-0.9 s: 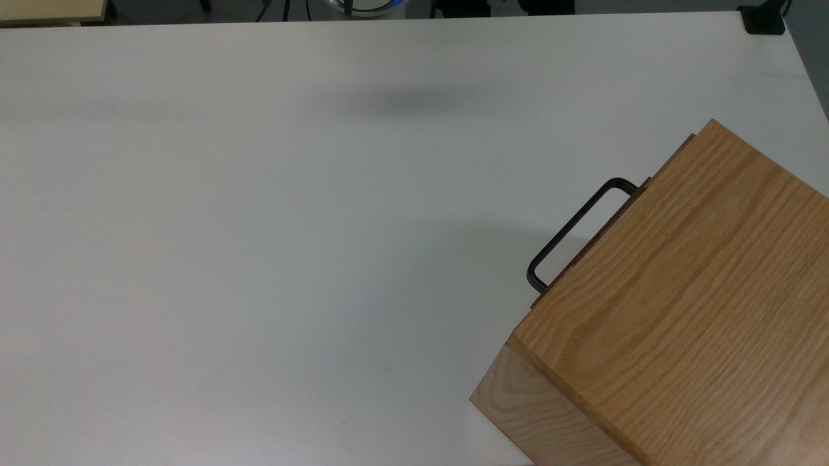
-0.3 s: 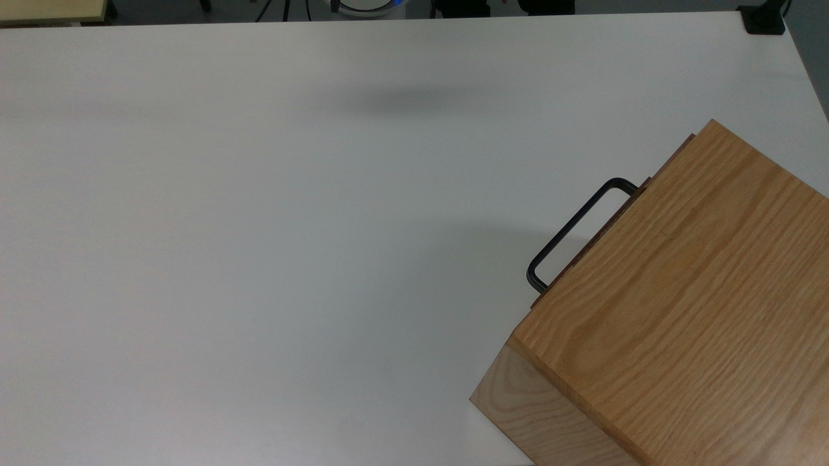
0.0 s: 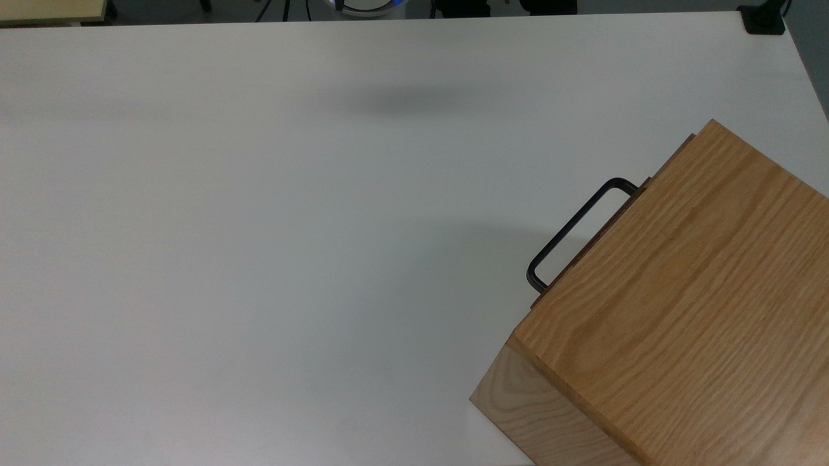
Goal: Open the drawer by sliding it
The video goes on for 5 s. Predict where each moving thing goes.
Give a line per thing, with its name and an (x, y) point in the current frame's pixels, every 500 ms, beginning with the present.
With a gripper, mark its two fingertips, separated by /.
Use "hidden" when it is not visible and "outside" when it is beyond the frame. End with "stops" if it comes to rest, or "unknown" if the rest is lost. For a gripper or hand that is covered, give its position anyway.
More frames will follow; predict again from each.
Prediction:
wooden drawer with black handle: (676, 312) (676, 312) (676, 312) (676, 312) (676, 312) (676, 312) (676, 312) (639, 285) (571, 234) (541, 210) (540, 210)
gripper: outside/(338, 8) (343, 14)/(418, 16) (447, 103)/(515, 117) (501, 169)/(558, 185) (540, 205)/(585, 214) (569, 231)/(590, 233) (572, 232)/(583, 234) (545, 212)/(556, 214) (469, 155)/(477, 159) (409, 130)/(431, 144) (357, 47)/(410, 73)

